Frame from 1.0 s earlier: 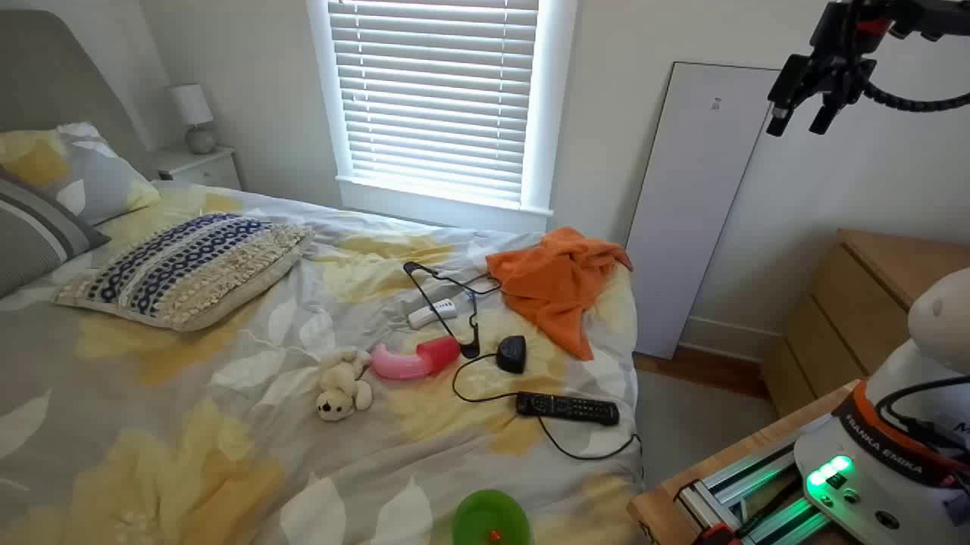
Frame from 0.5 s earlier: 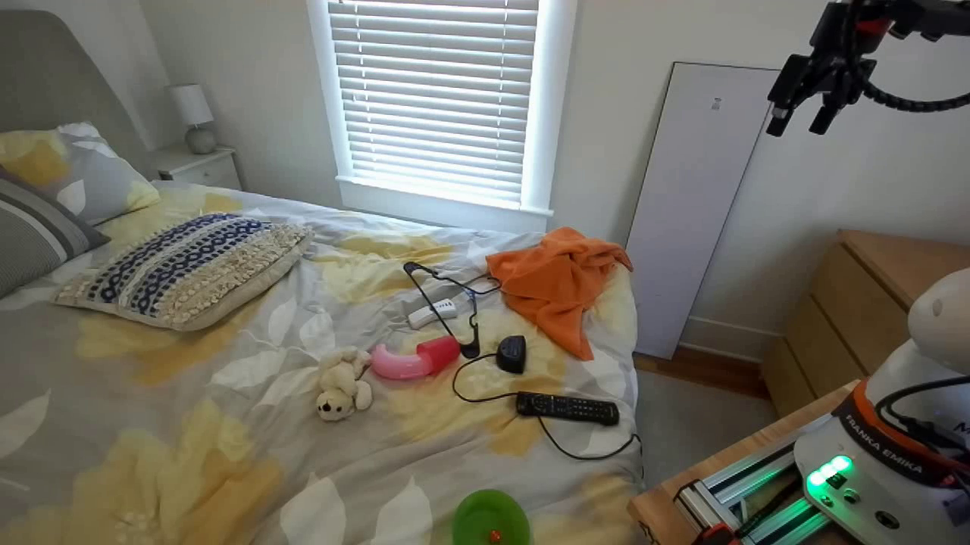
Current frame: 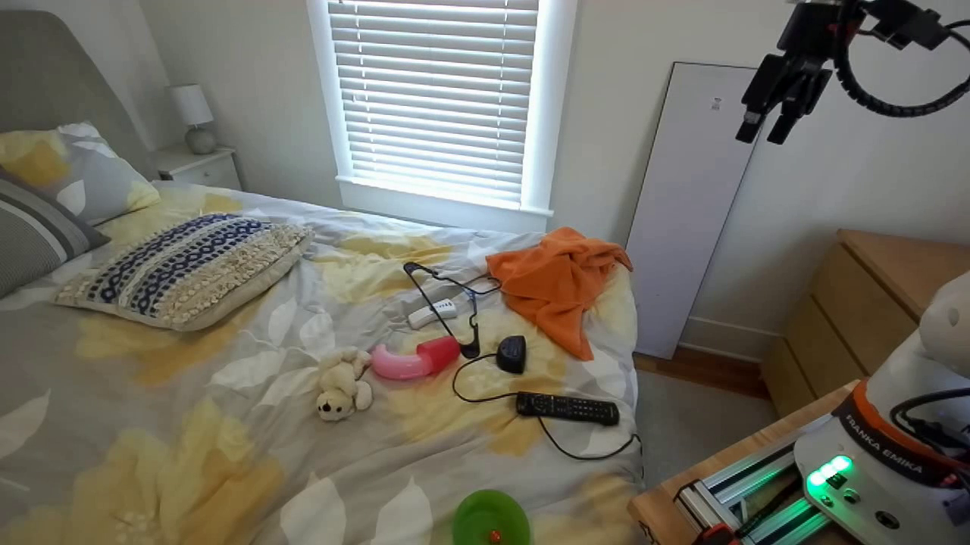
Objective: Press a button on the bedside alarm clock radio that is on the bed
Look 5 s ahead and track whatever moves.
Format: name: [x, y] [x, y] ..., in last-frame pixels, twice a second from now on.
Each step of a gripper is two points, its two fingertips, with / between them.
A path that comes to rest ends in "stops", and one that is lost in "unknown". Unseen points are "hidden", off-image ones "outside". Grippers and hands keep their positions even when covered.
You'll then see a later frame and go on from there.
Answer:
gripper: [775, 142]/[745, 143] [705, 180]/[687, 190] [645, 218]/[627, 238] [609, 250]/[590, 276] [587, 255]/[566, 281] [568, 264]/[546, 289] [568, 261]/[546, 286] [568, 261]/[546, 285] [552, 278]/[532, 304] [534, 299]/[523, 312] [519, 320]/[519, 321]

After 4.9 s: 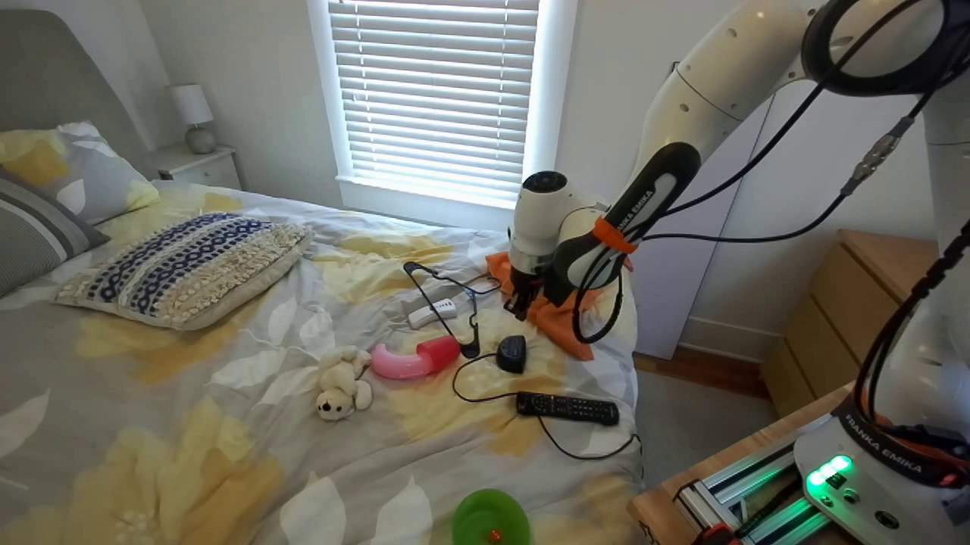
gripper: [520, 317]/[520, 318] [513, 331]/[513, 331] [511, 332]/[511, 332] [510, 336]/[510, 336] [510, 335]/[509, 335] [509, 336]/[509, 336] [509, 338]/[509, 338] [510, 341]/[509, 341] [516, 335]/[515, 335] [518, 311]/[518, 311] [513, 298]/[504, 307]

